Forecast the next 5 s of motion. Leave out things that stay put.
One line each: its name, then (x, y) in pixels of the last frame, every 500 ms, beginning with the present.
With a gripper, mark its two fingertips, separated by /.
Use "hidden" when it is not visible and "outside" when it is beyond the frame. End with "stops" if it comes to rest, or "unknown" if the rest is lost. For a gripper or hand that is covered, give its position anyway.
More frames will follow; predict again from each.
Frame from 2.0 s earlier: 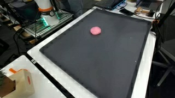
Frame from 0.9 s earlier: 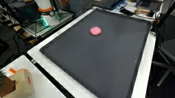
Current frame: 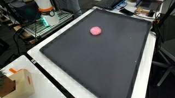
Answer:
thin wooden stick: hidden hidden hidden hidden (67, 4) (80, 11) (84, 17) (85, 22) (89, 26) (92, 29) (95, 29)
gripper: outside outside outside outside outside (77, 9)/(78, 8) (81, 17)/(82, 15) (82, 22)/(83, 20) (85, 26)/(86, 24) (91, 28)/(91, 27) (95, 29)/(96, 28)

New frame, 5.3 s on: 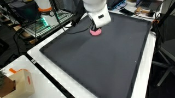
thin wooden stick: (96, 30) (101, 27) (102, 26) (104, 25) (105, 21) (104, 20) (101, 20) (99, 19) stops
gripper: (97, 29)/(98, 27) (101, 26)/(101, 25) (104, 24)/(104, 23) (104, 23)/(105, 22) (107, 18)/(107, 18) (107, 16)/(107, 16) (103, 17)/(103, 17) (100, 16)/(101, 16) (100, 16)/(100, 16) stops

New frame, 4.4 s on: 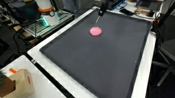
thin wooden stick: (98, 19) (98, 19) (99, 16) (100, 13) (101, 10) (102, 6) (103, 4) (102, 8) (100, 16) (98, 21) (98, 23)
gripper: (100, 16)/(100, 16) (99, 15)/(100, 16) (99, 14)/(100, 14) (100, 11)/(101, 10) (102, 5)/(102, 5) outside outside (103, 3)/(103, 3) (101, 13)/(101, 13) (98, 19)/(98, 18) (98, 22)/(98, 21)

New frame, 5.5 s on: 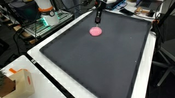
thin wooden stick: (97, 26) (97, 26) (97, 27) (97, 27) (97, 27) (98, 26) (98, 20) (99, 13) (100, 10) stops
gripper: (97, 24)/(97, 23) (97, 25)/(97, 24) (97, 26)/(97, 25) (97, 26)/(97, 25) (97, 26)/(97, 25) (98, 24)/(98, 23) (99, 18)/(99, 17) (100, 9)/(100, 8) (101, 6)/(101, 5) stops

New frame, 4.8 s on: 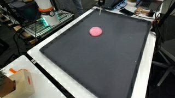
thin wooden stick: (100, 10) (101, 10) (99, 14) (96, 18) (94, 23) (92, 26) (92, 29) (93, 31) (94, 32) (97, 33) (100, 31)
gripper: (101, 6)/(101, 5) (101, 6)/(102, 5) (100, 9)/(101, 8) (97, 17)/(97, 15) (92, 21)/(93, 20) (89, 25)/(90, 24) (89, 29)/(89, 27) (90, 32)/(91, 30) (94, 32)/(95, 31) (98, 31)/(99, 29) (101, 29)/(102, 28)

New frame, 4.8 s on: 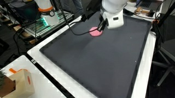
thin wooden stick: (99, 32) (102, 29) (105, 27) (105, 26) (105, 26) (103, 24) (101, 22) (99, 19) (98, 17) (99, 12) (101, 6)
gripper: (100, 30)/(100, 29) (103, 27)/(104, 26) (105, 25)/(106, 24) (108, 24)/(108, 23) (107, 23)/(106, 23) (104, 21)/(104, 21) (102, 18)/(101, 18) (100, 16)/(99, 16) (100, 14)/(99, 13) (100, 9)/(100, 9) (102, 1)/(102, 0)

